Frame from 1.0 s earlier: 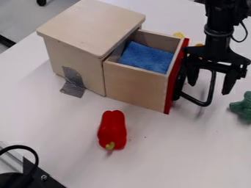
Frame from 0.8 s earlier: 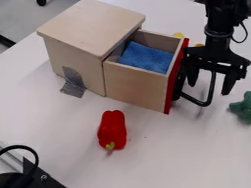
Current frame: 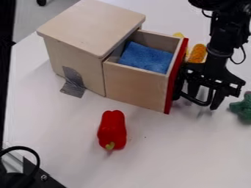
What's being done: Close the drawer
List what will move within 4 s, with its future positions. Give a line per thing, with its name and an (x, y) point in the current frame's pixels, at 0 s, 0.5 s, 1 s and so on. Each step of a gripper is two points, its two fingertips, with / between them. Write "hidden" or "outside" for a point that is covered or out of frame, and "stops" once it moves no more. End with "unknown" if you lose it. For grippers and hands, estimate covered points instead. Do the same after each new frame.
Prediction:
wooden drawer with red front: (151, 72) (152, 72) (151, 73) (141, 68) (127, 60) (120, 56) (112, 54) (106, 52) (106, 52)
black robot gripper: (190, 101)/(213, 110) (199, 110)/(209, 115) (195, 116)/(203, 120) (184, 106)/(192, 110) (168, 94)/(176, 97) (160, 89)/(168, 91) (147, 86)/(159, 88) (137, 80)/(159, 85) (144, 74)/(175, 82)

